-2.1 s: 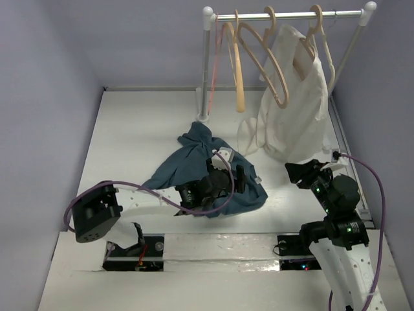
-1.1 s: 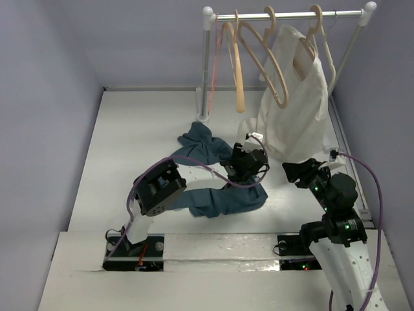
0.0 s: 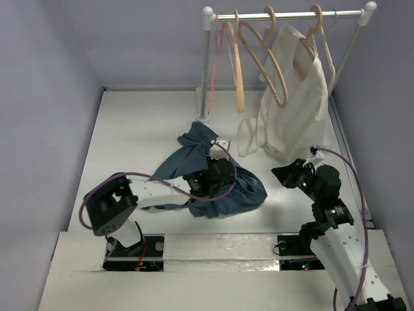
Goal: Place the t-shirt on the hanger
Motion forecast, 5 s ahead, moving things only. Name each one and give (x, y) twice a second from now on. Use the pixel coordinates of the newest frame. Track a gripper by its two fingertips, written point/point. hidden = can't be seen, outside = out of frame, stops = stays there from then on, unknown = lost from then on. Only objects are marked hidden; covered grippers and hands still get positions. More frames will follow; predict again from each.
dark teal t-shirt: (206, 176) (202, 180) (198, 184) stops
beige plastic hanger: (265, 58) (265, 58) (265, 58) (265, 58) (265, 58) (265, 58) (265, 58) (265, 58) (265, 58) (271, 54) (271, 93)
robot's left gripper: (226, 162)/(226, 162) (222, 162)/(222, 162) (216, 166)/(216, 166) (215, 169)/(215, 169) (217, 168)/(217, 168) (219, 169)/(219, 169) (226, 167)/(226, 167) (226, 167)/(226, 167) (227, 167)/(227, 167) (226, 166)/(226, 166) (222, 159)/(222, 159)
robot's right gripper: (271, 169)/(271, 169) (237, 181)/(249, 178) (233, 173)/(247, 169) (230, 171)/(237, 167) (230, 173)/(231, 173) (237, 160)/(243, 158) (262, 128)/(262, 127) (270, 57)/(292, 53) (272, 66)/(280, 64) (275, 67)/(276, 66) (283, 87)/(284, 86)

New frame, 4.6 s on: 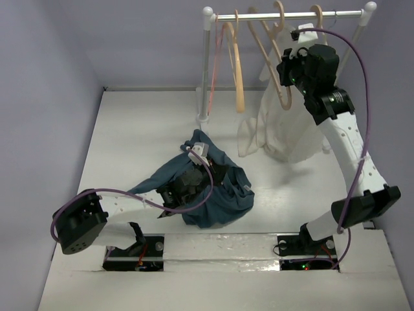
dark teal t-shirt: (198, 185) (201, 184) (202, 183) (201, 183) (197, 183) (198, 186) (197, 186) (192, 172) (189, 158) (190, 160) (186, 162)
beige plastic hanger: (272, 53) (271, 108) (261, 162) (263, 182) (257, 181) (244, 175) (228, 168) (207, 150) (204, 133) (205, 137) (198, 137)
robot's left gripper: (226, 165)/(226, 165) (218, 155)/(218, 155) (208, 147)/(208, 147) (208, 145)/(208, 145) (216, 148)/(216, 148) (218, 152)/(218, 152) (230, 154)/(230, 154) (235, 162)/(235, 162) (215, 151)/(226, 156) (192, 132)/(206, 128) (196, 127)/(208, 121)
robot's right gripper: (279, 65)/(280, 65) (278, 117)/(279, 117) (274, 172)/(275, 172) (277, 192)/(278, 191) (271, 190)/(272, 189) (268, 175)/(269, 175) (244, 181)/(245, 180) (230, 167)/(230, 167) (226, 158)/(227, 157) (228, 162)/(229, 161) (218, 167)/(218, 166)

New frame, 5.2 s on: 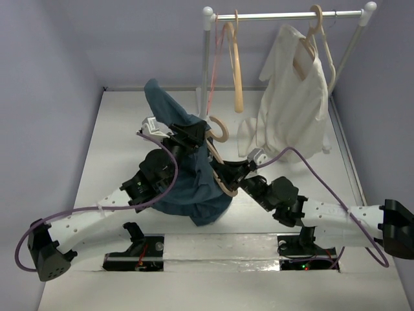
dark teal t-shirt: (185, 161) (181, 163) (179, 164) (178, 162) (177, 163) (176, 163) (169, 149) (163, 140) (165, 150) (170, 158) (174, 161)
beige plastic hanger: (195, 135) (187, 139) (183, 141) (183, 139) (180, 141) (179, 141) (173, 125) (168, 117) (168, 132) (170, 140) (176, 142)
robot's left gripper: (195, 128)/(203, 123) (188, 126)/(189, 125) (188, 128)/(190, 126) (187, 129)/(188, 128) (185, 131)/(186, 130) (186, 130)/(186, 129) (180, 115)/(181, 115) (172, 95)/(174, 94) (172, 116)/(173, 116) (173, 122)/(173, 122) (180, 126)/(181, 125)
robot's right gripper: (215, 162)/(216, 161) (206, 164)/(206, 163) (204, 167)/(205, 166) (201, 173)/(210, 162) (228, 178)/(233, 173) (216, 190)/(223, 183) (217, 189)/(217, 189) (221, 197)/(221, 197) (212, 202)/(214, 199) (214, 204)/(224, 192) (209, 196)/(216, 188)

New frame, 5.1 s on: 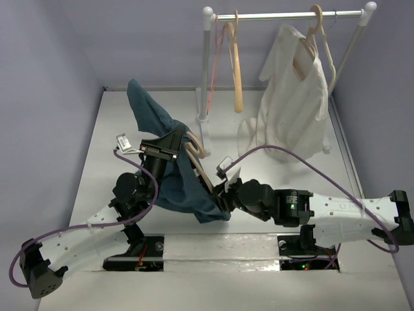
beige plastic hanger: (177, 142) (181, 144) (177, 141) (178, 141) (176, 141) (174, 142) (180, 144) (181, 142) (178, 141) (171, 141) (169, 145)
robot's left gripper: (181, 127)/(181, 126) (184, 131)/(185, 130) (180, 126)/(181, 125) (181, 127)/(182, 126) (183, 129)/(183, 128) (177, 128)/(178, 127) (183, 132)/(184, 131) (184, 129)/(185, 128) (184, 128)/(185, 128) (176, 127)/(176, 126) (170, 131)/(171, 130)
robot's right gripper: (208, 193)/(215, 186) (201, 192)/(217, 175) (209, 205)/(218, 195) (209, 196)/(213, 192) (208, 188)/(210, 185) (201, 182)/(204, 178) (205, 192)/(220, 176) (216, 200)/(220, 196) (215, 198)/(216, 197) (213, 193)/(213, 192) (218, 196)/(219, 195)

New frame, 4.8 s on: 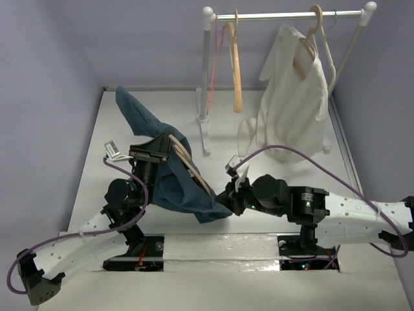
dark teal t-shirt: (172, 165) (175, 165) (180, 166) (182, 167) (182, 168) (193, 172) (196, 178) (196, 181) (200, 177) (215, 180) (226, 201)
beige plastic hanger: (167, 144) (172, 145) (181, 146) (183, 147) (184, 149) (203, 149) (212, 153) (212, 156) (219, 157) (244, 159) (237, 177)
robot's left gripper: (170, 129)/(170, 129) (177, 133)/(178, 133) (186, 136)/(186, 136) (188, 138)/(188, 137) (189, 138)/(190, 137) (170, 131)/(182, 123) (155, 110)/(170, 100) (163, 102)/(165, 101) (136, 95)/(136, 95) (121, 100)/(121, 100) (125, 126)/(133, 120)
robot's right gripper: (216, 196)/(216, 195) (214, 197)/(215, 197) (206, 180)/(207, 179) (204, 188)/(213, 180) (207, 184)/(208, 183) (226, 186)/(227, 185) (235, 191)/(237, 189) (234, 194)/(235, 192) (244, 197)/(245, 195) (269, 190)/(270, 188) (265, 198)/(267, 197)

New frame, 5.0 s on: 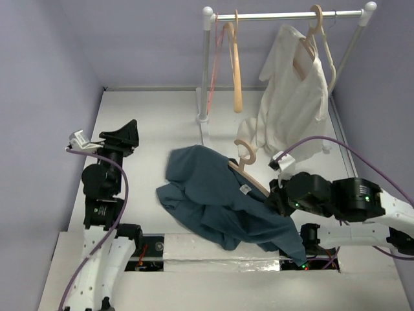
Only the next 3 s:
dark teal t-shirt: (226, 201) (235, 189) (245, 146) (253, 119) (255, 117) stops
beige plastic hanger: (237, 177) (261, 142) (279, 87) (283, 58) (287, 54) stops
robot's left gripper: (125, 126)/(133, 120) (138, 130)/(150, 129) (147, 141)/(167, 147) (150, 148)/(170, 155) (149, 147)/(169, 155) (148, 147)/(169, 154) (141, 136)/(163, 141)
robot's right gripper: (265, 198)/(267, 197) (277, 169)/(279, 169) (286, 104)/(289, 104) (290, 75)/(292, 75) (294, 70)/(296, 70) (285, 74)/(312, 77) (314, 130)/(336, 133)

